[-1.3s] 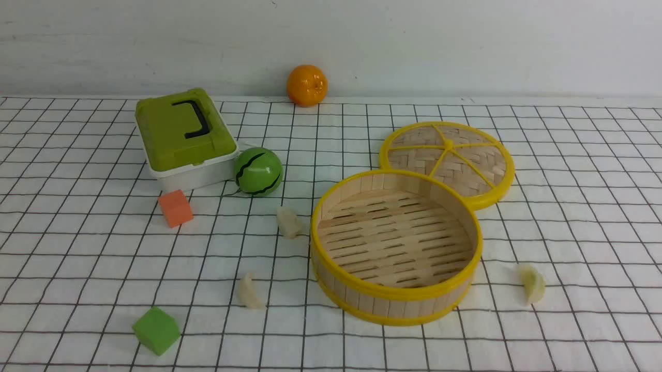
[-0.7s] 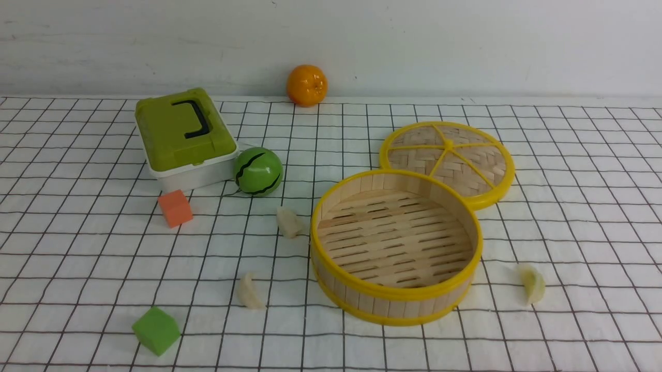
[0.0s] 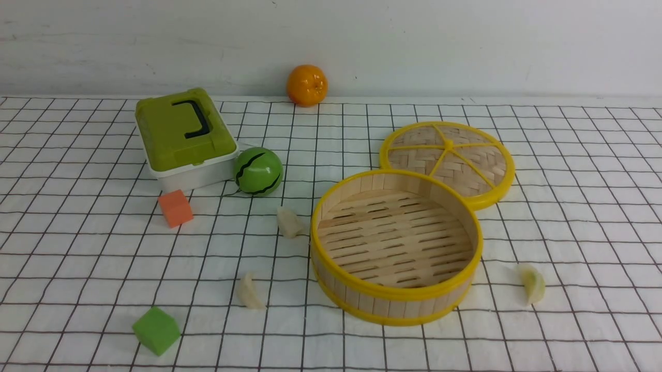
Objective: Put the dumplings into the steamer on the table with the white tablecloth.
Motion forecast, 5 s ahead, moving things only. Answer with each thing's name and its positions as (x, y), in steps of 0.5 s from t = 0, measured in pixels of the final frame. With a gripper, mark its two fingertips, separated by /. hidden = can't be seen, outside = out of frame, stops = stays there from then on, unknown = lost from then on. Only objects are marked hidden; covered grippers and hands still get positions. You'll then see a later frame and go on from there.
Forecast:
white dumpling: (289, 222) (289, 222) (289, 222) (289, 222) (289, 222) (289, 222) (289, 222) (289, 222) (289, 222) (287, 223) (352, 179)
robot's left gripper: outside outside outside outside outside/(30, 354) (21, 329)/(28, 323) (90, 323)/(90, 323) (215, 218)/(244, 221) (258, 210)/(300, 203) (275, 226)/(299, 222) (301, 170)/(319, 169)
robot's right gripper: outside outside outside outside outside outside (583, 242)/(583, 242) (594, 355)/(594, 354) (610, 354)/(611, 352) (619, 352)/(621, 349) (620, 352)/(623, 349)

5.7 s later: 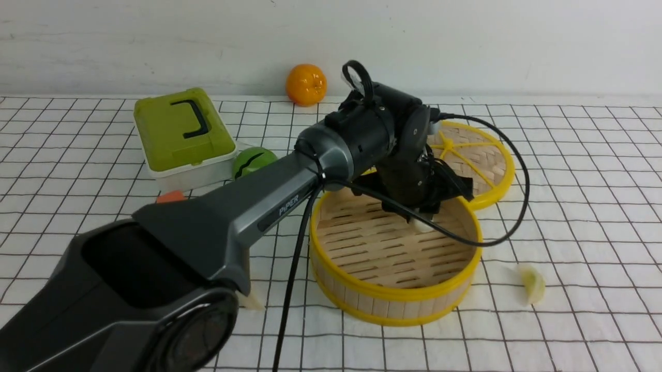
white dumpling: (422, 219) (416, 231) (419, 224) stops
white dumpling: (249, 292) (249, 292) (249, 292) (249, 292) (248, 296) (328, 206) hidden hidden (387, 226) stops
robot's left gripper: (413, 213)/(431, 214) (394, 225)/(426, 228) (291, 123)/(332, 128) (212, 281)/(248, 276) (237, 300)/(261, 296) (315, 201)/(331, 202) (370, 219)/(384, 221) (374, 231)/(391, 233) (340, 90)/(378, 99) (188, 154)/(191, 154) (94, 355)/(94, 355)
robot's right gripper: outside outside outside outside outside outside outside outside outside (578, 253)/(589, 250) (519, 277)/(553, 275)

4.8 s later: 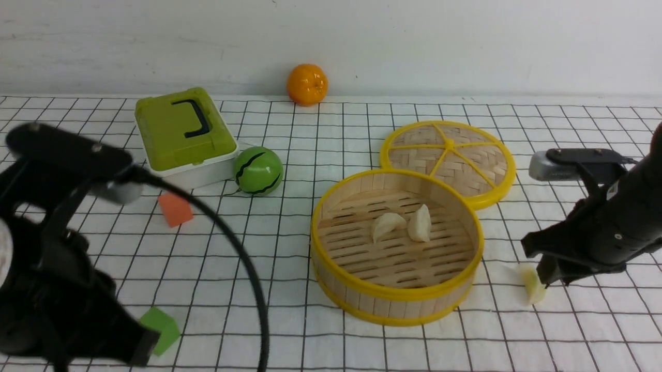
pale green dumpling: (532, 284) (537, 288) (496, 237) (416, 263) (396, 267) stops
robot's left gripper: (115, 312)/(115, 312) (91, 361)/(91, 361) (95, 356)/(97, 357) outside outside outside stops
robot's right gripper: (538, 276)/(558, 275) (518, 288)/(548, 285) (481, 235)/(497, 230) (388, 266)/(404, 260) (382, 252)/(412, 241) (427, 138)/(429, 137) (547, 159)/(547, 159) (593, 147)/(594, 146) (593, 221)/(594, 220) outside outside

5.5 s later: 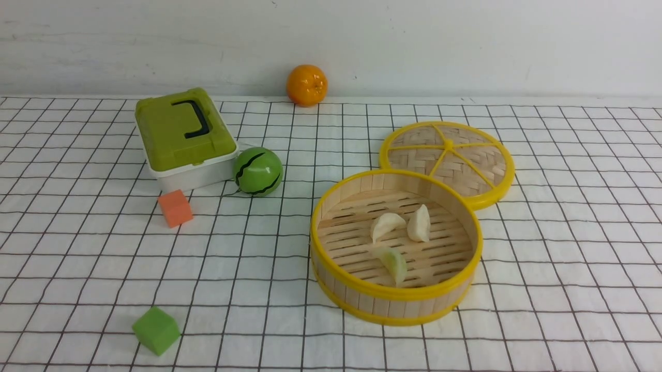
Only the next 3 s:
robot's left gripper: outside outside outside/(4, 357) outside outside stops

